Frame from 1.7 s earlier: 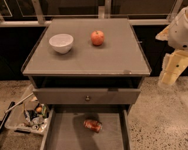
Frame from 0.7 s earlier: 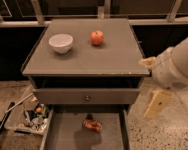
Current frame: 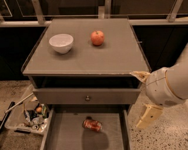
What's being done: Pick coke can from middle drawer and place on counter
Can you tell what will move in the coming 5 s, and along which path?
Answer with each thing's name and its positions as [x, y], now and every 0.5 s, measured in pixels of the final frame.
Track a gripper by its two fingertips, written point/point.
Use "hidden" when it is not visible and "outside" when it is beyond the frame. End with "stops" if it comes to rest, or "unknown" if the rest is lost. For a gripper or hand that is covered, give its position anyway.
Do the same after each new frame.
robot gripper with yellow fingers: [130, 73]/[139, 128] [122, 83]/[125, 134] [117, 90]/[117, 137] [115, 96]/[113, 138] [118, 101]/[114, 139] [115, 103]/[111, 140] [109, 106]/[105, 142] [103, 108]/[99, 143] [99, 110]/[95, 144] [97, 111]/[93, 142] [96, 112]/[92, 141]

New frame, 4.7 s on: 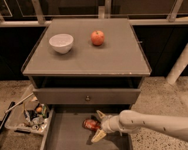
red coke can: [93, 125] [93, 125] [93, 125] [92, 126] [92, 126] [92, 126] [92, 126] [94, 125] [96, 124] [100, 119] [104, 112]
robot gripper with yellow fingers: [97, 111]/[93, 142] [96, 113]/[92, 140] [95, 114]/[91, 139] [93, 118]/[90, 136] [92, 120]/[90, 132] [92, 120]/[90, 132] [92, 120]/[90, 132] [93, 119]/[91, 132] [96, 117]/[94, 130] [99, 112]/[97, 126] [103, 104]/[102, 119]

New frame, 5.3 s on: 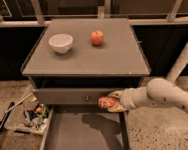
red coke can: [109, 103] [113, 97] [116, 95] [118, 91] [124, 82] [126, 72] [121, 61] [116, 50] [115, 49] [116, 50] [117, 50]
robot gripper with yellow fingers: [108, 95]/[108, 110] [112, 89]/[112, 104] [114, 87]/[115, 102] [117, 82]/[118, 99] [122, 72]/[123, 91] [125, 62]/[125, 82] [121, 51]/[121, 70] [116, 42]/[115, 59] [116, 41]/[114, 57] [117, 42]/[114, 57] [118, 44]/[115, 57]

